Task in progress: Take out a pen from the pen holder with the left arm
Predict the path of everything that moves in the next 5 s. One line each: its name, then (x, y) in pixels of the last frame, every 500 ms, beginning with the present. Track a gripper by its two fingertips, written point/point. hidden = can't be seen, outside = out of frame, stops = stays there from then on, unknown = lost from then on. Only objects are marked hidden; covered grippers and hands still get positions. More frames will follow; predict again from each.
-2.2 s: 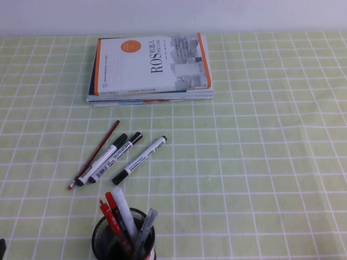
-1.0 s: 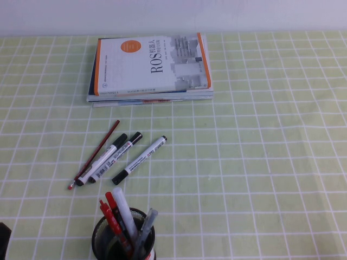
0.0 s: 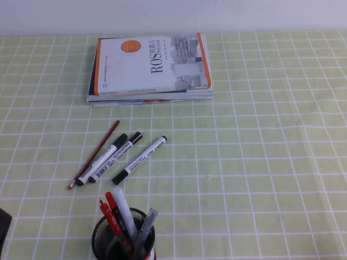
grey translucent pen: (142, 238) (142, 238) (142, 238) (142, 238) (142, 238) (142, 238) hidden hidden hidden hidden (151, 214)
robot's left gripper: (0, 218)/(0, 218) (46, 173)/(46, 173) (106, 159)/(106, 159) (144, 178)/(145, 178) (140, 196)/(162, 212) (142, 191)/(169, 212) (145, 186)/(172, 206) (149, 191)/(168, 205) (158, 196)/(165, 202) (166, 189)/(170, 192) (182, 154)/(186, 157)

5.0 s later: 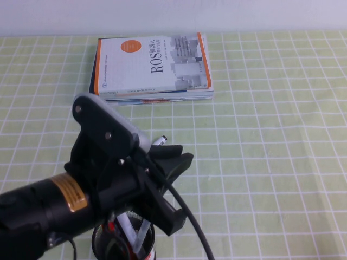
grey translucent pen: (151, 214) (148, 140) (139, 125) (135, 132) (142, 143) (137, 145) (133, 145) (140, 148) stops
white marker with black cap: hidden (102, 159) (102, 159) (102, 159) (102, 159) (99, 158) (94, 155) stops
white marker with black cap: hidden (115, 157) (115, 157) (115, 157) (115, 157) (112, 155) (107, 152) stops
robot's left gripper: (182, 154)/(186, 157) (188, 79)/(192, 82) (181, 90)/(184, 92) (168, 99)/(170, 101) (177, 120)/(179, 122) (167, 115)/(169, 117) (162, 118)/(164, 120) (162, 114)/(170, 121) (146, 87)/(147, 87) (94, 118)/(94, 118) (50, 164)/(50, 164)

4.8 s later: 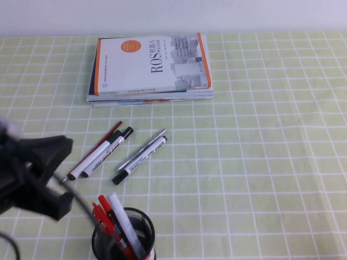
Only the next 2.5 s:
robot's left gripper: (67, 144)/(67, 144) (45, 168)/(45, 168) outside outside outside outside

